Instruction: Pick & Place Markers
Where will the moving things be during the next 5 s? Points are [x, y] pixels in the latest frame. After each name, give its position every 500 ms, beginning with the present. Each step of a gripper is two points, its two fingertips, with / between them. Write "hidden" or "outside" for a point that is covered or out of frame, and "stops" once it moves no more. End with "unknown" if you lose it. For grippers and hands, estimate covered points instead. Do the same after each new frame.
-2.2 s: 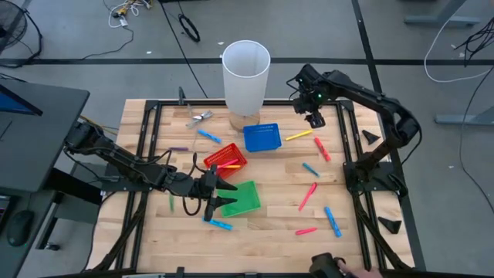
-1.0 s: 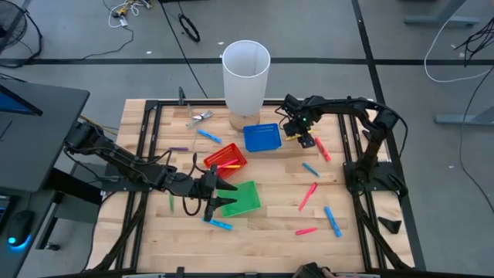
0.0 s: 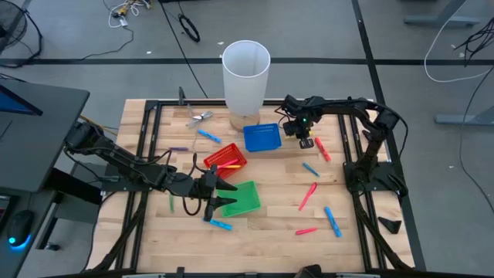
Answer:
yellow marker: [299, 135] [310, 137] [303, 149] [286, 158] [267, 162] [258, 162] [256, 162] [252, 162] [249, 162] [247, 162] [245, 161]
robot's left gripper: [237, 190]/[237, 200] [237, 190]/[237, 200] [237, 190]/[237, 200] [238, 187]/[238, 198] [241, 168]/[242, 179] [250, 154]/[252, 166] [254, 152]/[254, 164] [254, 153]/[254, 165] [254, 157]/[254, 160] [254, 155]/[254, 156] [249, 158]/[249, 158]
robot's right gripper: [298, 139]/[298, 138] [307, 142]/[307, 140] [306, 154]/[306, 153] [282, 161]/[282, 160] [266, 164]/[266, 162] [257, 164]/[257, 162] [256, 164]/[255, 162] [251, 163]/[250, 162] [250, 163]/[250, 161] [256, 166]/[255, 158] [278, 167]/[275, 152]

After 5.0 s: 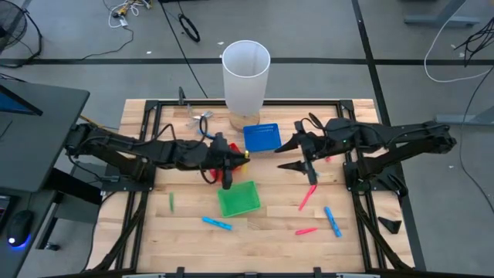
yellow marker: [245, 161] [232, 161] [219, 165] [220, 165] [220, 159] [220, 158] [220, 158] [222, 160] stops
robot's left gripper: [249, 158]/[249, 158] [235, 158]/[235, 159] [225, 154]/[226, 154] [226, 157]/[227, 157] [229, 148]/[229, 149] [228, 152]/[228, 152] [229, 153]/[230, 153] [227, 151]/[232, 158] [229, 158]/[234, 166] [236, 159]/[240, 169] [231, 169]/[235, 179]
robot's right gripper: [278, 167]/[275, 152] [281, 168]/[278, 154] [282, 169]/[278, 154] [282, 170]/[278, 155] [283, 170]/[279, 155] [283, 170]/[279, 156] [282, 169]/[278, 155] [283, 172]/[278, 158] stops

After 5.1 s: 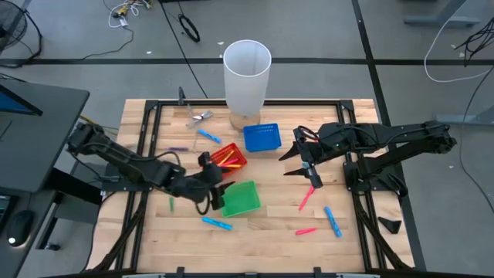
pink marker: [308, 196] [308, 196] [308, 196] [308, 196] [308, 196] [308, 196] [308, 196] [308, 197] [308, 198] [303, 198] [291, 198]
robot's right gripper: [284, 175]/[280, 161] [286, 176]/[282, 162] [305, 183]/[300, 170] [321, 182]/[313, 172] [320, 186]/[312, 176] [317, 191]/[308, 182] [315, 196]/[307, 187] [311, 200]/[304, 192] [308, 199]/[305, 196] [304, 198]/[304, 198] [292, 199]/[291, 198]

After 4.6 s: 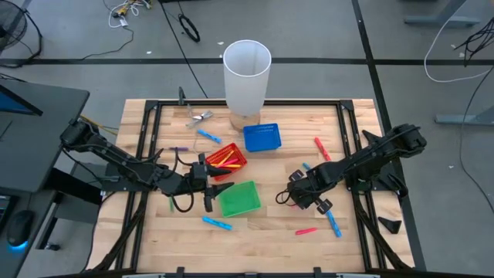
pink marker: [302, 198] [288, 198] [274, 192] [264, 182] [253, 173] [252, 172] [250, 171] [247, 172] [247, 172] [247, 167] [235, 164]
robot's left gripper: [232, 172]/[234, 183] [232, 172]/[234, 183] [232, 172]/[234, 182] [233, 172]/[234, 184] [232, 170]/[233, 182] [242, 161]/[243, 174] [252, 164]/[251, 177] [255, 165]/[255, 176] [255, 171]/[255, 172] [256, 163]/[256, 164] [241, 155]/[241, 156]
robot's right gripper: [304, 198]/[303, 197] [289, 198]/[289, 198] [272, 194]/[272, 193] [259, 184]/[259, 184] [252, 173]/[252, 172] [252, 174]/[252, 173] [250, 172]/[250, 171] [247, 173]/[247, 173] [247, 173]/[246, 171] [262, 174]/[261, 167] [281, 166]/[279, 157]

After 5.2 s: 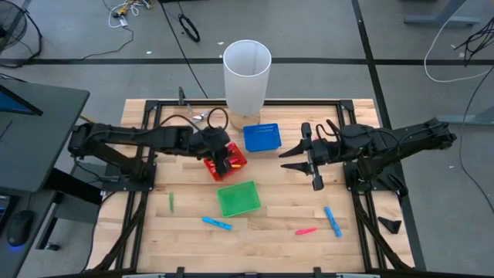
robot's left gripper: [232, 153]/[233, 154] [223, 154]/[224, 155] [227, 154]/[228, 155] [227, 156]/[227, 157] [228, 151]/[232, 156] [228, 151]/[233, 158] [220, 162]/[227, 167] [219, 169]/[228, 170] [202, 179]/[211, 180] [199, 186]/[209, 187] [190, 195]/[200, 195]

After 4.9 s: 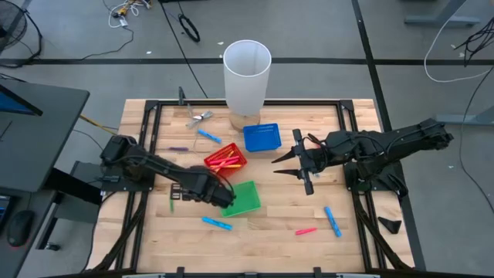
green marker: [171, 202] [171, 202] hidden hidden hidden hidden hidden hidden hidden [218, 160] [236, 153]
robot's left gripper: [191, 194]/[201, 194] [183, 202]/[193, 201] [169, 205]/[179, 204] [164, 204]/[173, 203] [167, 204]/[175, 203] [174, 204]/[175, 204] [179, 205]/[180, 205] [192, 195]/[193, 195] [205, 178]/[206, 179] [219, 160]/[220, 161] [238, 153]/[238, 154]
robot's right gripper: [274, 172]/[272, 163] [273, 171]/[271, 163] [273, 170]/[271, 162] [272, 170]/[271, 161] [272, 169]/[271, 160] [272, 169]/[270, 160] [272, 169]/[270, 160] [271, 168]/[270, 161] [271, 168]/[270, 161] [272, 166]/[270, 158] [263, 169]/[261, 163]

